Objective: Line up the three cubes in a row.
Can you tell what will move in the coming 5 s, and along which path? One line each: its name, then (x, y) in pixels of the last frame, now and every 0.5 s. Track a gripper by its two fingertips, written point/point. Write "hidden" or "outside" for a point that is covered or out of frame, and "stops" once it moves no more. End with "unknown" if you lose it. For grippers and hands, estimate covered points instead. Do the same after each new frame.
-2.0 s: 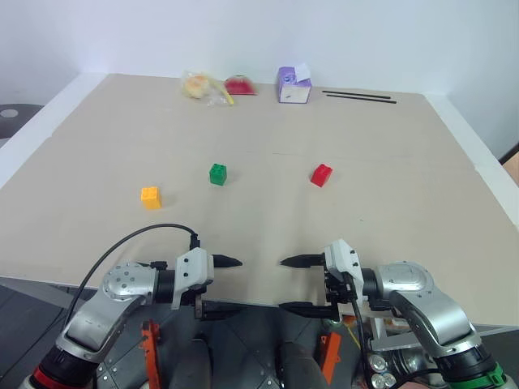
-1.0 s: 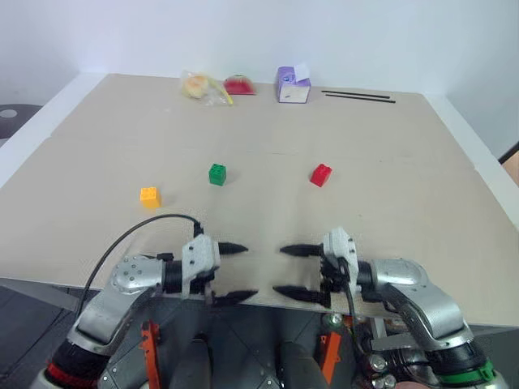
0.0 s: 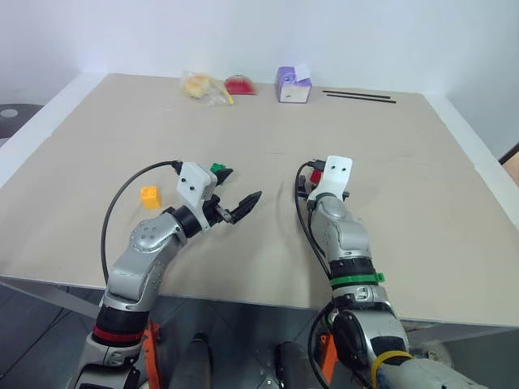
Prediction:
red cube: (321, 175) (321, 175) (319, 177) (298, 197) (294, 220) (300, 235) stops
green cube: (217, 174) (217, 174) (217, 174) (217, 174) (217, 174) (217, 174) (217, 174) (217, 174) (217, 174) (220, 181) (222, 190)
left gripper: (234, 169)/(262, 190) (235, 170)/(265, 192) (236, 177)/(263, 201) (231, 206)/(249, 240) (230, 216)/(242, 254) (229, 215)/(242, 252) (220, 190)/(243, 219) (204, 174)/(235, 186) (199, 172)/(231, 176) (206, 178)/(233, 183) (212, 188)/(231, 194)
right gripper: (339, 180)/(302, 175) (336, 178)/(311, 171) (326, 180)/(310, 177) (297, 193)/(290, 206) (293, 214)/(289, 232) (294, 224)/(295, 246) (290, 199)/(292, 227) (280, 167)/(272, 194) (274, 159)/(260, 185) (277, 162)/(265, 189) (281, 165)/(271, 195)

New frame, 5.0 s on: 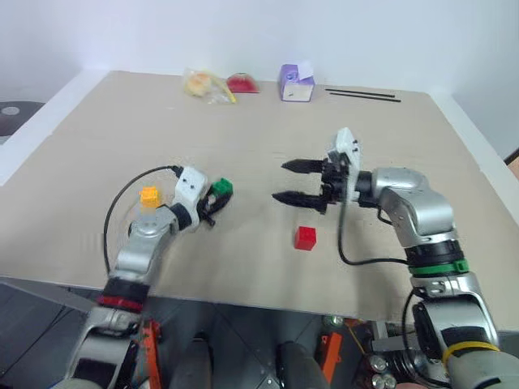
green cube: (222, 190) (242, 225) (255, 229) (258, 231) (257, 235) stops
yellow cube: (151, 198) (151, 198) (151, 198) (151, 198) (151, 198) (151, 198) hidden (151, 198) (162, 196) (175, 194) (208, 203)
left gripper: (212, 188)/(231, 194) (239, 220)/(251, 234) (253, 222)/(262, 239) (257, 224)/(265, 241) (257, 228)/(264, 246) (253, 200)/(263, 233) (141, 170)/(186, 169) (134, 194)/(174, 191) (146, 193)/(179, 194) (162, 191)/(187, 195) (200, 198)/(215, 208)
right gripper: (281, 165)/(271, 195) (285, 190)/(286, 227) (294, 205)/(299, 243) (297, 208)/(301, 246) (298, 210)/(302, 247) (292, 199)/(295, 236) (259, 167)/(254, 200) (246, 169)/(241, 202) (250, 169)/(247, 203) (256, 168)/(255, 203) (266, 173)/(270, 211)

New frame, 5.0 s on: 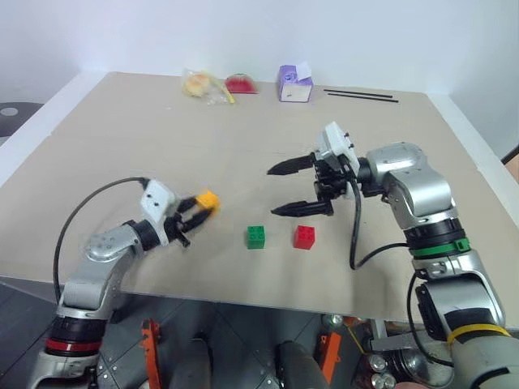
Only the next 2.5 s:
yellow cube: (208, 203) (214, 222) (220, 242) (209, 237) (201, 234) (201, 234)
left gripper: (200, 198)/(215, 208) (208, 215)/(219, 229) (217, 233)/(222, 250) (207, 227)/(212, 244) (199, 224)/(204, 240) (197, 226)/(200, 255)
right gripper: (266, 173)/(270, 211) (274, 184)/(277, 222) (283, 195)/(284, 232) stops

